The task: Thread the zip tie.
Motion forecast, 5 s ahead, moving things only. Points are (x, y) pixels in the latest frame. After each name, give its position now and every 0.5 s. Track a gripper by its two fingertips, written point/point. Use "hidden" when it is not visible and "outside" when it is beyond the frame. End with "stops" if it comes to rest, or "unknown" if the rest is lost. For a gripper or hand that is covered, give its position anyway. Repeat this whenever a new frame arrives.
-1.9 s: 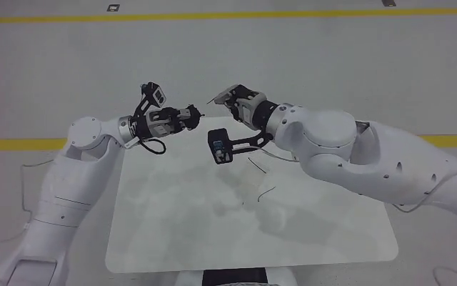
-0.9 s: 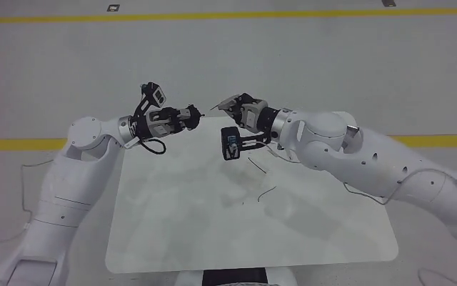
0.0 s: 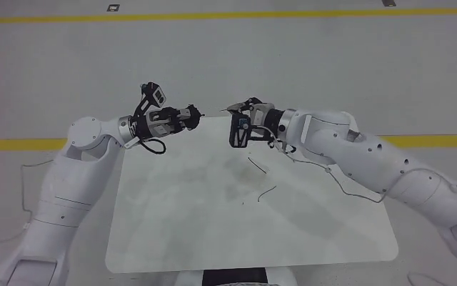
long black zip tie: (230, 109) (237, 119) (239, 120) (238, 122) (238, 122) (238, 122) (239, 122) (241, 114) (237, 110) stops
robot's right gripper: (230, 110)/(230, 109) (233, 121)/(233, 120) (235, 118)/(236, 118) (236, 123)/(236, 123) (236, 121)/(236, 121) (237, 120)/(238, 120) (238, 120)/(238, 120) (242, 112)/(242, 113) (235, 109)/(235, 109) (235, 108)/(235, 108) (233, 116)/(233, 116)

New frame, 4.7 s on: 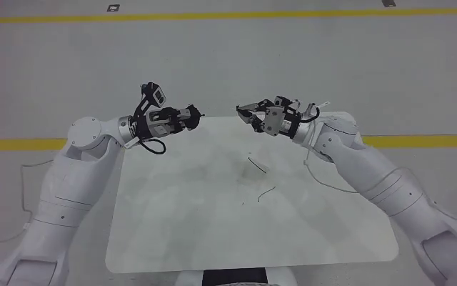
short black zip tie piece: (201, 115) (201, 115) (201, 115) (201, 115) (204, 120) (211, 116) (213, 116) (213, 116) (218, 119) (228, 112) (231, 110)
robot's left gripper: (201, 113)/(200, 113) (201, 113)/(200, 113) (201, 113)/(200, 113) (201, 113)/(200, 113) (203, 116)/(203, 116) (211, 116)/(211, 116) (212, 114)/(212, 113) (212, 114)/(212, 113) (218, 117)/(218, 117) (227, 110)/(227, 110) (230, 109)/(230, 108)
robot's right gripper: (237, 107)/(237, 108) (231, 116)/(231, 116) (231, 110)/(231, 111) stops

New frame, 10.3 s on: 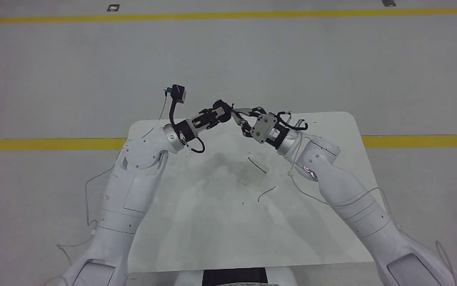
long black zip tie: (231, 109) (232, 109) (236, 103) (236, 97) (229, 92) (222, 88) (215, 87) (217, 84) (222, 84) (225, 85) (226, 85)
short black zip tie piece: (231, 109) (231, 109) (229, 107) (225, 106) (219, 103) (212, 100) (207, 99) (209, 98) (214, 97) (217, 99) (217, 99)
robot's left gripper: (230, 107)/(230, 106) (230, 106)/(230, 106) (230, 106)/(230, 106) (223, 103)/(223, 103) (219, 102)/(219, 102) (210, 98)/(210, 98) (206, 97)/(206, 97) (206, 95)/(206, 94) (212, 95)/(212, 95) (216, 96)/(215, 96) (216, 97)/(216, 96)
robot's right gripper: (232, 108)/(232, 109) (232, 108)/(232, 109) (235, 103)/(229, 114) (237, 100)/(228, 117) (250, 89)/(225, 133) (254, 83)/(231, 128) (250, 80)/(240, 113) (246, 81)/(241, 108) (226, 99)/(240, 93) (224, 99)/(241, 91) (216, 101)/(234, 89)

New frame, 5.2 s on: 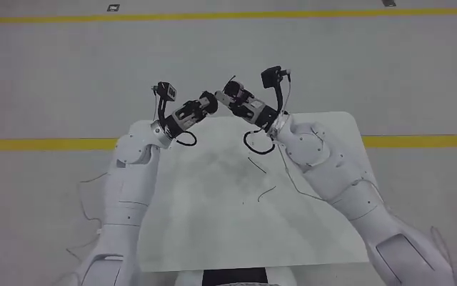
long black zip tie: (226, 85) (226, 86) (226, 86) (226, 87) (226, 88) (225, 89) (224, 86) (213, 86) (210, 88) (206, 88) (206, 88)
short black zip tie piece: (217, 99) (217, 99) (217, 99) (217, 99) (217, 99) (217, 99) (215, 99) (207, 100) stops
robot's left gripper: (216, 97)/(216, 96) (216, 97)/(216, 96) (216, 97)/(216, 96) (216, 97)/(216, 96) (216, 97)/(216, 96) (216, 97)/(216, 96) (216, 96)/(216, 96) (205, 99)/(205, 99) stops
robot's right gripper: (214, 95)/(227, 88) (218, 92)/(227, 86) (221, 89)/(222, 89) (221, 91)/(221, 91) (220, 93)/(221, 93) (220, 94)/(220, 94) (217, 103)/(241, 87) (220, 112)/(249, 87) (220, 114)/(249, 89) (215, 125)/(245, 91) (215, 125)/(246, 91)

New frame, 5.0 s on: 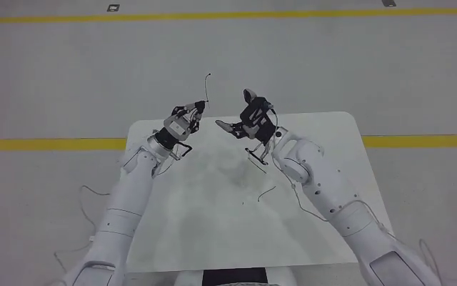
long black zip tie: (206, 88) (206, 87) (206, 87) (206, 87) (206, 87) (206, 87) (204, 87) (203, 89) (204, 92) (207, 96) (209, 99)
robot's right gripper: (215, 125)/(246, 91) (214, 125)/(246, 90) (211, 117)/(233, 91) (210, 111)/(221, 98) (209, 108)/(215, 101) (207, 109)/(213, 102) (207, 105)/(211, 101) (210, 101)/(210, 101) (213, 102)/(213, 102) (215, 104)/(215, 104) (215, 106)/(216, 106)

